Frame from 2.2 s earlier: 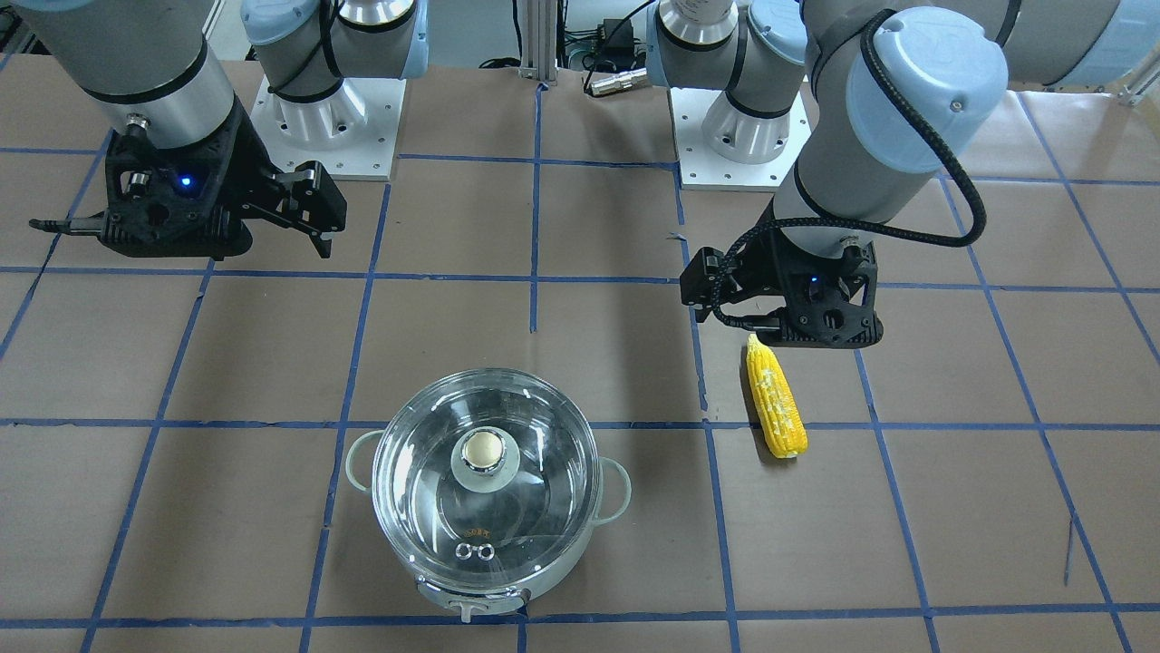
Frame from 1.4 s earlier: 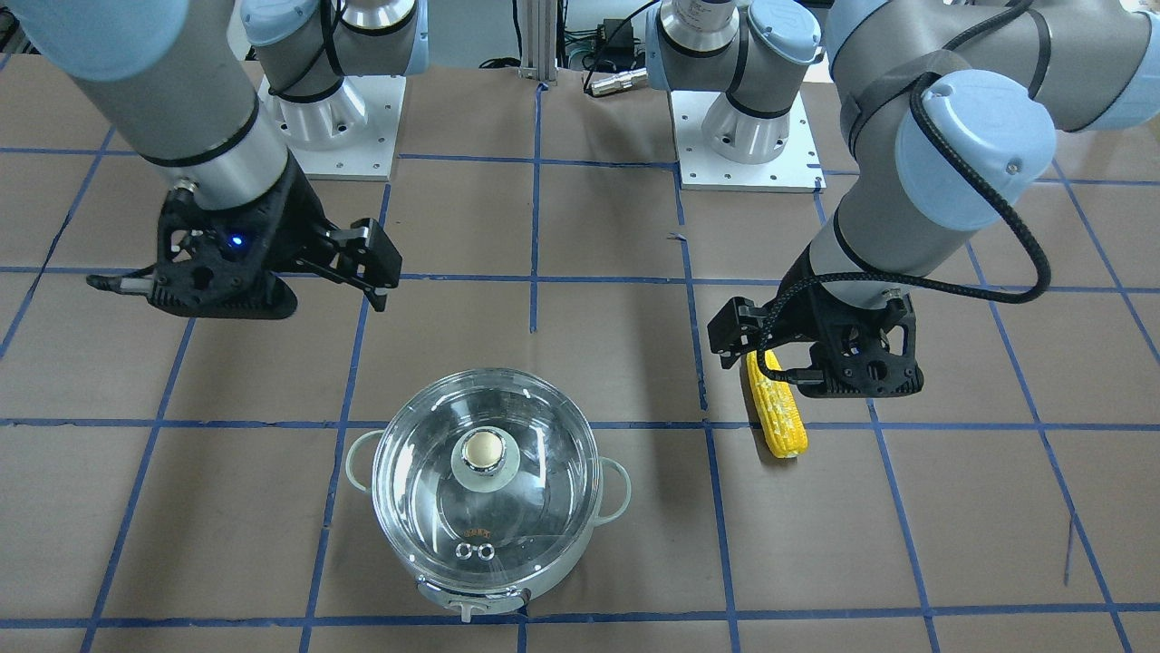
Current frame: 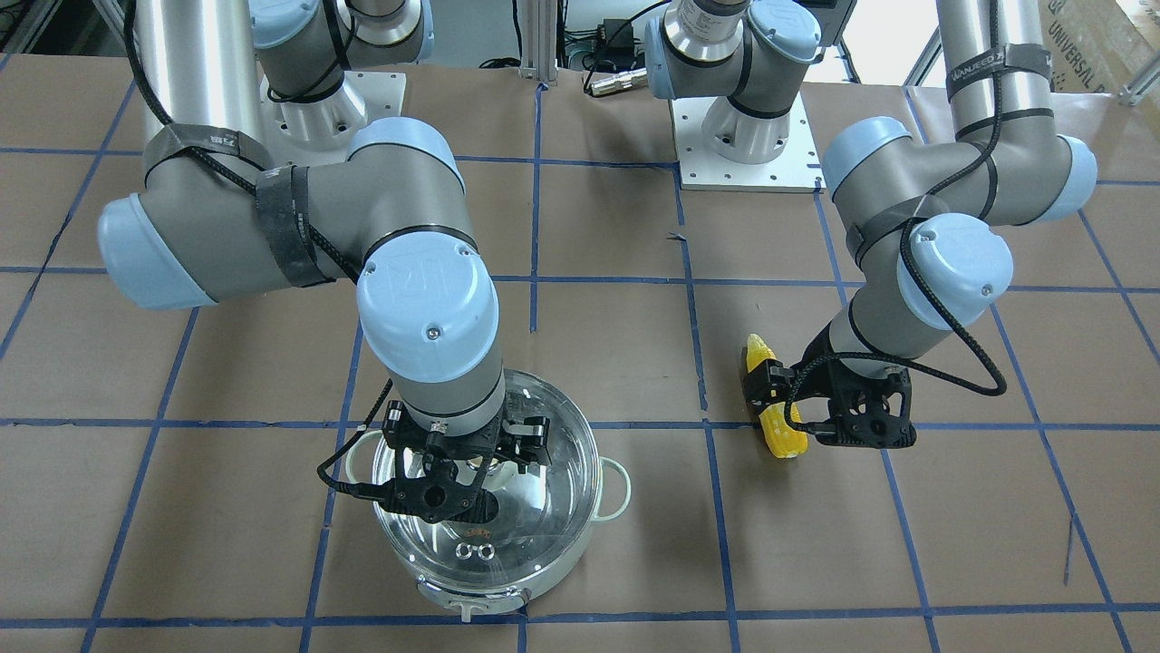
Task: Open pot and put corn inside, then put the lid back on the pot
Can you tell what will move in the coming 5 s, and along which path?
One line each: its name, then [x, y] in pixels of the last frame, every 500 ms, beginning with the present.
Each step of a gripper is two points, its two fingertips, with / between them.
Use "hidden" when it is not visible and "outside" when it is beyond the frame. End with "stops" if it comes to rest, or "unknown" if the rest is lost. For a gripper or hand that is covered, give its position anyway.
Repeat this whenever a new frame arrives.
glass pot lid: [486, 475] [485, 473] [484, 471] [447, 474] [307, 489] [206, 497] [179, 491] [152, 485] [142, 482] stops
yellow corn cob: [776, 397] [776, 397] [776, 397] [775, 396] [775, 394] [742, 406] [650, 446] [558, 487] [513, 501] [499, 498] [495, 497]
robot's left gripper: [826, 410]/[756, 408] [814, 423]/[749, 422] [813, 425]/[750, 427] [807, 423]/[754, 426] [792, 425]/[771, 427] [792, 418]/[775, 421] [747, 427]/[727, 432] [595, 463]/[576, 467] [517, 480]/[499, 482] [509, 495]/[492, 495] [509, 517]/[480, 518]
robot's right gripper: [519, 463]/[435, 453] [519, 464]/[443, 452] [506, 461]/[459, 453] [490, 469]/[442, 462] [355, 471]/[300, 471] [179, 487]/[122, 493] [152, 476]/[98, 482] stops

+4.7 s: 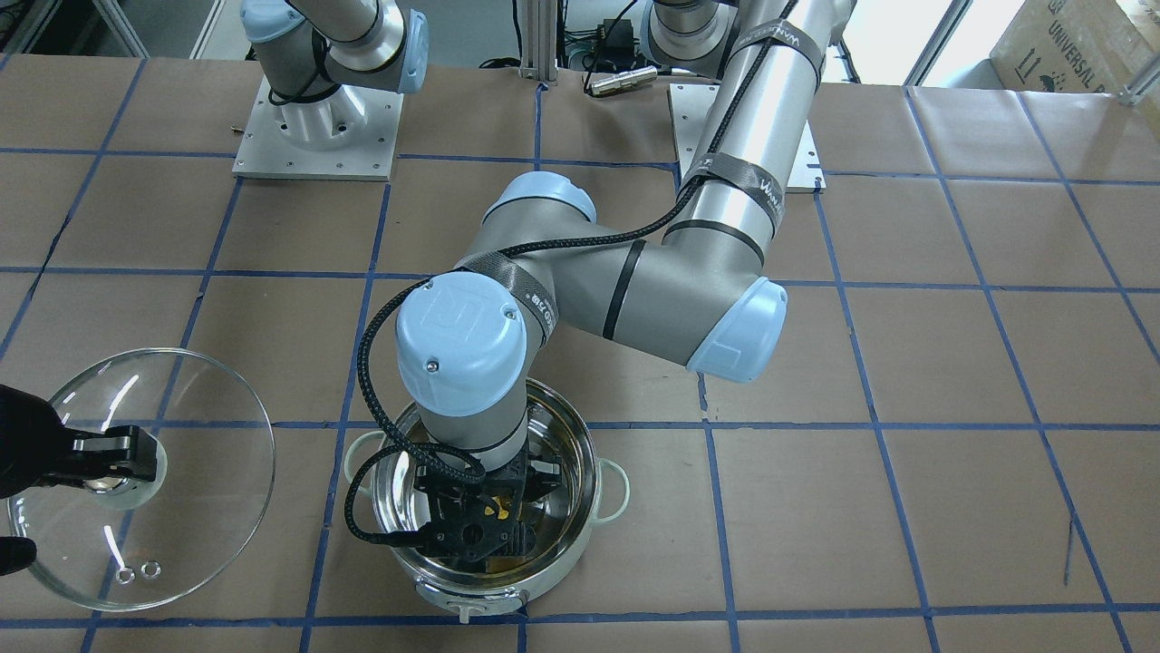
glass pot lid: [143, 481] [144, 480] [145, 479] [180, 470] [309, 443] [425, 456] [482, 467] [484, 474] stops
robot's left gripper: [507, 505]/[489, 505] [517, 517]/[473, 518] [551, 514]/[464, 517] [661, 494]/[571, 493] [775, 391]/[691, 391] [807, 365]/[725, 369] [816, 351]/[734, 356] [822, 340]/[739, 346] stops
robot's right gripper: [150, 471]/[96, 477] [149, 469]/[95, 475] [151, 469]/[96, 475] [198, 448]/[141, 453] [339, 428]/[285, 426] [470, 440]/[421, 434] [510, 457]/[462, 450] [504, 463]/[458, 457] stops

